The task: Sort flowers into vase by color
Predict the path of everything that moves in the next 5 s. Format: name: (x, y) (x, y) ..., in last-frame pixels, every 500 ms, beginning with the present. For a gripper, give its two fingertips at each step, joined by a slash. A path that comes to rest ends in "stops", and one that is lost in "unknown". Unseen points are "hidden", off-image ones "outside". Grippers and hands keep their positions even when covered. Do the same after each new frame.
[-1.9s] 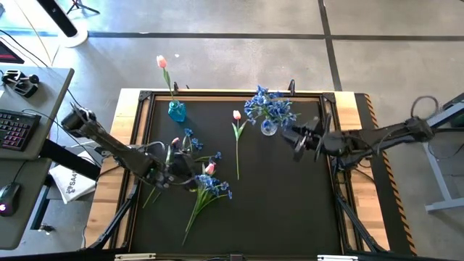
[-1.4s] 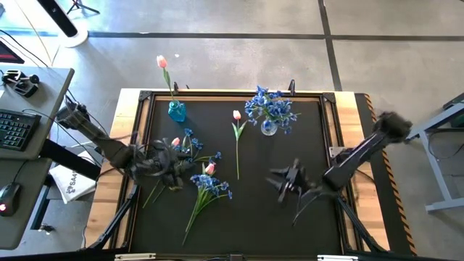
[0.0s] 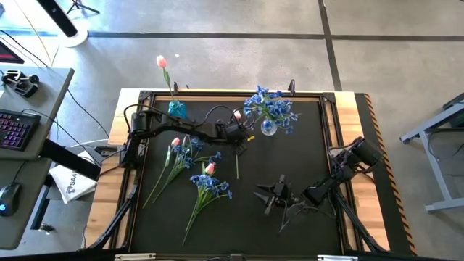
pink tulip: (237, 138) (233, 136) (223, 121) (201, 101) (179, 81) (168, 70) (174, 71) (180, 81) (181, 88) stops
left gripper: (243, 144)/(233, 141) (235, 136)/(233, 133) (220, 125)/(219, 123) (200, 107)/(199, 105) (180, 88)/(178, 86) (171, 77)/(168, 76) (176, 77)/(174, 76) (181, 79)/(176, 75) (178, 86)/(172, 79) (176, 117)/(168, 107) (185, 146)/(178, 134)
right gripper: (253, 192)/(256, 186) (253, 194)/(257, 188) (264, 199)/(268, 191) (264, 197)/(267, 189) (263, 195)/(267, 187) (263, 194)/(267, 186) (263, 194)/(267, 186) (263, 194)/(267, 186) (263, 194)/(267, 186) (255, 199)/(258, 191) (246, 182)/(250, 170)

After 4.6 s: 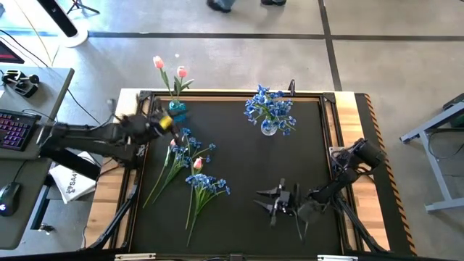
blue flower bunch: (183, 158) (183, 158) (183, 158) (183, 158) (182, 158) (181, 157) (188, 139) (223, 157) (232, 161) (234, 162) (239, 157)
left gripper: (176, 125)/(167, 113) (187, 151)/(181, 139) (185, 170)/(177, 159) (175, 179)/(165, 170) (172, 180)/(165, 175) (168, 178)/(166, 175) (170, 165)/(168, 163) (202, 170)/(201, 167) (219, 170)/(218, 167) (226, 169)/(225, 166) (229, 167)/(226, 159)
right gripper: (253, 201)/(256, 192) (245, 177)/(249, 165) (239, 162)/(243, 148) (240, 164)/(241, 150) (242, 173)/(243, 160) (249, 181)/(249, 166) (254, 173)/(254, 171) (243, 182)/(244, 165) (236, 181)/(238, 166) (232, 175)/(233, 166) (232, 167)/(233, 163)

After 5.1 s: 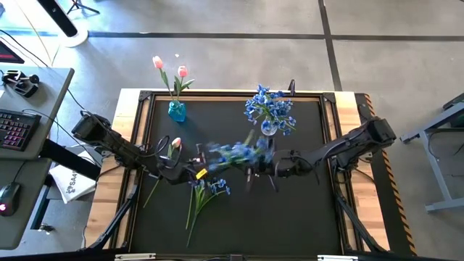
blue flower bunch: (241, 156) (270, 136) (288, 125) (301, 116) (298, 114) (300, 115) (306, 122) (322, 115) (331, 117) (325, 112) (314, 106)
right gripper: (232, 165)/(233, 162) (264, 148)/(265, 145) (280, 136)/(281, 133) (291, 126)/(293, 123) (286, 125)/(287, 122) (285, 126)/(286, 123) (289, 137)/(291, 134) (308, 128)/(310, 125) (308, 124)/(309, 121) (301, 121)/(302, 118) (294, 117)/(295, 114)

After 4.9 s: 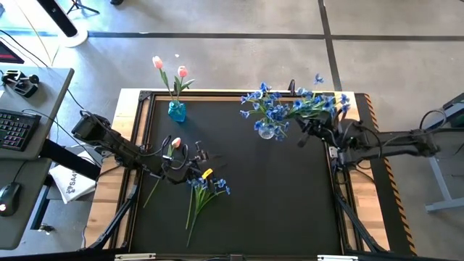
blue flower bunch: (318, 107) (301, 103) (284, 103) (281, 107) (280, 108) (276, 111) stops
left gripper: (226, 163)/(223, 155) (227, 163)/(224, 154) (228, 163)/(226, 155) (229, 165)/(226, 156) (229, 165)/(226, 156) (229, 165)/(226, 156) (221, 168)/(219, 157) (214, 171)/(213, 157) (200, 174)/(200, 159) (180, 168)/(170, 160) (171, 162)/(166, 159)
right gripper: (295, 117)/(297, 115) (289, 116)/(290, 113) (281, 118)/(282, 115) (277, 119)/(278, 116) (283, 117)/(287, 107) (271, 122)/(276, 107) (273, 139)/(277, 125) (275, 155)/(279, 142) (275, 174)/(277, 161) (269, 182)/(270, 168) (268, 182)/(269, 168)

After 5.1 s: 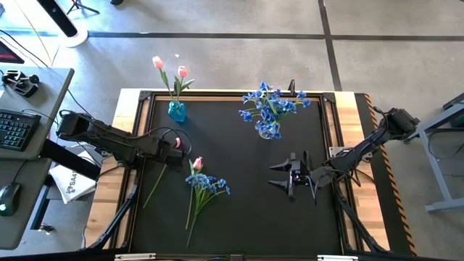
pink tulip: (164, 167) (182, 143) (182, 119) (171, 94) (166, 84) (170, 88) stops
blue flower bunch: (204, 196) (204, 196) (204, 196) (204, 196) (204, 196) (204, 196) (204, 196) (204, 196) (207, 194) (213, 191) (249, 177)
left gripper: (170, 161)/(167, 159) (183, 144)/(180, 142) (181, 121)/(179, 119) (170, 93)/(168, 92) (165, 82)/(163, 78) (170, 104)/(164, 91) (179, 134)/(172, 121) (196, 186)/(187, 175) (204, 208)/(194, 203) (204, 204)/(200, 201) (240, 186)/(239, 183)
right gripper: (268, 182)/(269, 168) (268, 182)/(269, 168) (268, 182)/(269, 168) (268, 181)/(269, 167) (268, 181)/(269, 167) (268, 181)/(269, 167) (268, 181)/(269, 167) (268, 181)/(269, 167) (268, 182)/(269, 168) (269, 184)/(270, 171) (276, 198)/(274, 183)

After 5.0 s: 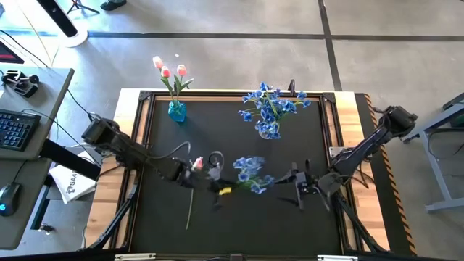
blue flower bunch: (249, 177) (257, 171) (260, 170) (268, 169) (273, 168) (277, 169) (282, 170) (287, 166) (292, 162) (303, 145) (305, 129)
left gripper: (240, 186)/(239, 183) (250, 175)/(250, 172) (249, 174)/(249, 169) (248, 172)/(247, 164) (249, 172)/(249, 162) (256, 177)/(256, 168) (260, 181)/(261, 171) (258, 178)/(258, 169) (255, 175)/(254, 168) (248, 171)/(247, 162) (239, 163)/(236, 152)
right gripper: (276, 198)/(274, 183) (261, 192)/(260, 179) (255, 186)/(255, 176) (259, 181)/(260, 175) (262, 178)/(263, 175) (263, 178)/(264, 175) (266, 177)/(266, 174) (274, 172)/(275, 169) (282, 167)/(284, 164) (294, 152)/(296, 149) (297, 138)/(299, 136)

